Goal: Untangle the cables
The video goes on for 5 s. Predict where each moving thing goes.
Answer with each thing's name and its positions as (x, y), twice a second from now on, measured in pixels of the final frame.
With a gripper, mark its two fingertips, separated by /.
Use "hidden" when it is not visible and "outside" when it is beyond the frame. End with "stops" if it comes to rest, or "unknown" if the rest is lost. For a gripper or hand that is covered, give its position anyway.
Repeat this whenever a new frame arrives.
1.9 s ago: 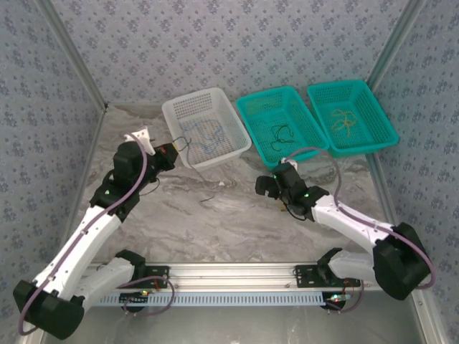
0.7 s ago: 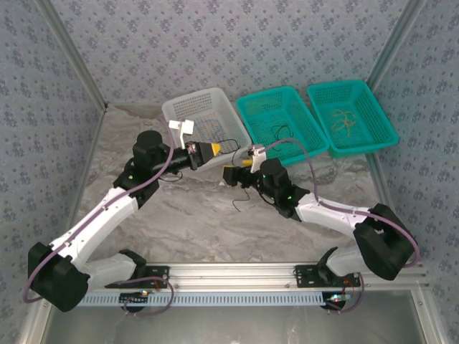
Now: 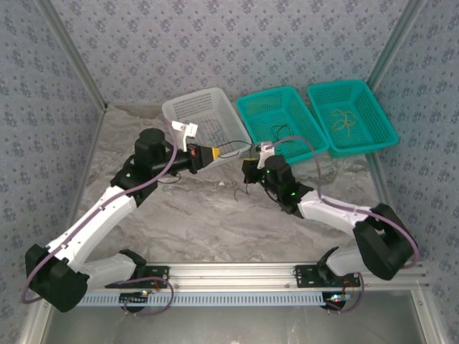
black cable: (240, 162) (252, 154) (264, 139) (271, 128) (268, 129) stops
robot's left gripper: (218, 151)/(218, 151) (223, 170)/(223, 170) (216, 157)/(232, 163) (185, 156)/(209, 157) (179, 155)/(203, 153) (181, 158)/(205, 154) (185, 160)/(208, 154) (190, 163)/(212, 156) (190, 165)/(212, 157) (195, 164)/(216, 158) (198, 164)/(219, 158)
robot's right gripper: (244, 161)/(245, 160) (266, 149)/(267, 149) (271, 128)/(271, 128) (286, 114)/(289, 115) (281, 118)/(299, 122) (289, 126)/(314, 134) (294, 160)/(318, 170) (290, 181)/(313, 191) (301, 192)/(311, 199) (297, 191)/(306, 196) (296, 193)/(304, 198)

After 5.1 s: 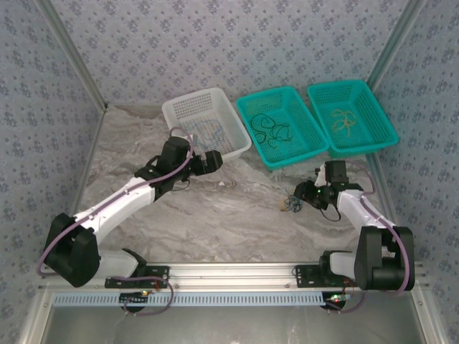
blue cable: (295, 201) (295, 201) (293, 201) (273, 196) (253, 191) (246, 188) (239, 185) stops
yellow cable: (287, 205) (287, 205) (284, 203) (270, 198) (257, 193) (251, 191) (245, 189) (243, 192) (246, 198) (244, 197) hidden
black cable: (292, 203) (292, 203) (289, 201) (269, 198) (249, 194) (243, 191) (236, 188) (235, 191) (240, 200) (238, 202) (237, 203)
robot's left gripper: (198, 164)/(219, 158) (200, 163)/(221, 157) (203, 163)/(223, 157) (204, 161)/(224, 156) (207, 161)/(226, 158) (224, 167)/(240, 175) (218, 165)/(231, 166) (225, 166)/(231, 165) (222, 165)/(222, 165) (228, 160)/(228, 160) (229, 156)/(229, 156)
robot's right gripper: (296, 193)/(304, 198) (298, 195)/(300, 196) (296, 189)/(297, 189) (273, 189)/(273, 189) (253, 181)/(253, 181) (246, 171)/(246, 171) (241, 172)/(241, 172) (238, 170)/(239, 170) (250, 183)/(251, 183) (242, 181)/(249, 180) (233, 181)/(250, 178)

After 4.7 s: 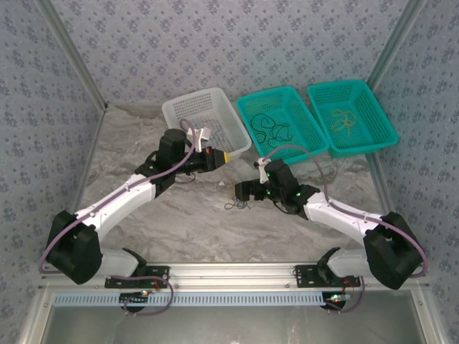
blue cable: (239, 185) (238, 183) (238, 181) (233, 173) (226, 167) (214, 168) (203, 170) (199, 175) (199, 178) (202, 184) (206, 191)
yellow cable: (244, 197) hidden hidden hidden (234, 193) (240, 192) (245, 192) (247, 188) stops
black cable: (237, 203) (237, 202) (236, 202) hidden hidden hidden (251, 196) stops
robot's left gripper: (228, 158)/(228, 158) (228, 156)/(228, 156) (228, 152)/(228, 152) (224, 141)/(224, 141) (209, 135)/(209, 135) (160, 138)/(160, 138) (139, 146)/(139, 146) (123, 150)/(123, 150) (114, 159)/(114, 159) (120, 171)/(120, 171) (152, 168)/(152, 168)
robot's right gripper: (237, 187)/(258, 183) (235, 180)/(245, 178) (238, 181)/(244, 181) (238, 185)/(243, 185) (239, 187)/(244, 187) (250, 189)/(255, 189) (257, 190)/(263, 190) (268, 194)/(279, 194) (281, 193)/(292, 196) (270, 188)/(289, 194) (249, 183)/(266, 184)

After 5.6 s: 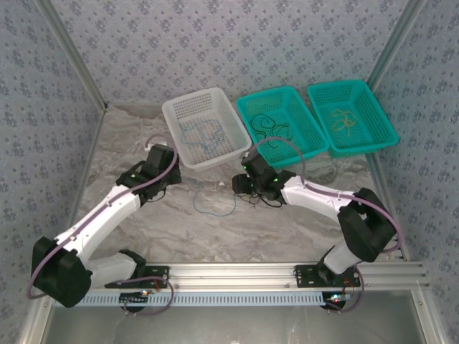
blue cable: (210, 199) (192, 174) (179, 157) (178, 152) (178, 139) (180, 120) (191, 114) (200, 113) (203, 130) (206, 132) (210, 133)
robot's left gripper: (170, 170)/(170, 170) (145, 145)/(145, 145) (142, 103)/(142, 103) (146, 90)/(146, 90) (144, 76)/(144, 76) (155, 37)/(155, 37) (170, 21)/(170, 21) (190, 57)/(190, 57) (195, 101)/(195, 100) (185, 115)/(208, 110) (183, 121)/(206, 115)
robot's right gripper: (236, 183)/(250, 182) (231, 190)/(246, 184) (224, 195)/(241, 185) (228, 198)/(248, 188) (242, 175)/(267, 171) (255, 171)/(282, 172) (257, 172)/(284, 174) (258, 174)/(284, 175) (256, 173)/(282, 175) (254, 172)/(280, 175) (266, 170)/(291, 178)

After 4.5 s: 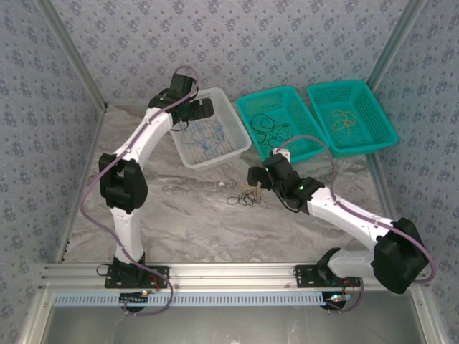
yellow cable: (251, 191) (251, 191) (251, 191) (251, 191) (251, 191) (251, 191) hidden hidden (252, 189) (253, 184) (254, 176)
robot's left gripper: (185, 115)/(208, 110) (183, 121)/(206, 115) (175, 129)/(198, 122) (170, 153)/(193, 145) (191, 157)/(215, 155) (212, 170)/(235, 172) (208, 172)/(232, 173) (206, 173)/(229, 173) (214, 177)/(236, 176) (225, 175)/(243, 175) (235, 175)/(248, 174)
robot's right gripper: (254, 172)/(280, 175) (266, 170)/(290, 178) (270, 171)/(294, 180) (270, 172)/(293, 182) (260, 181)/(284, 190) (252, 187)/(273, 195) (248, 186)/(264, 192) (248, 190)/(258, 193) (255, 189)/(256, 189) (256, 183)/(257, 183) (256, 179)/(257, 179)

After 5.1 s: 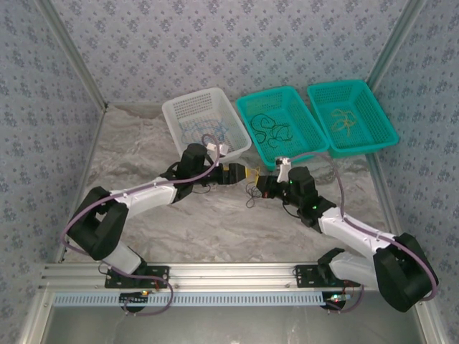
yellow cable: (255, 175) (255, 171) (253, 171) (252, 171) (250, 172) (248, 175) (250, 177) (251, 178) (253, 182) (253, 183) (268, 173)
black cable: (253, 194) (255, 190) (253, 190) (256, 191) (261, 193) (265, 193) stops
robot's left gripper: (236, 174)/(248, 172) (242, 173)/(248, 173) (246, 171)/(247, 172) (246, 171)/(246, 171) (244, 173)/(244, 173) (241, 176)/(241, 176) (243, 177)/(243, 177) (245, 176)/(245, 176) (248, 182)/(248, 182) (247, 181)/(247, 181) (233, 177)/(233, 177)
robot's right gripper: (256, 178)/(257, 178) (256, 176)/(257, 176) (254, 176)/(254, 176) (255, 176)/(255, 176) (254, 178)/(263, 179) (248, 170)/(265, 178) (249, 172)/(259, 181) (249, 169)/(256, 178) (250, 170)/(254, 177) (254, 177)/(254, 177) (300, 159)/(300, 160)

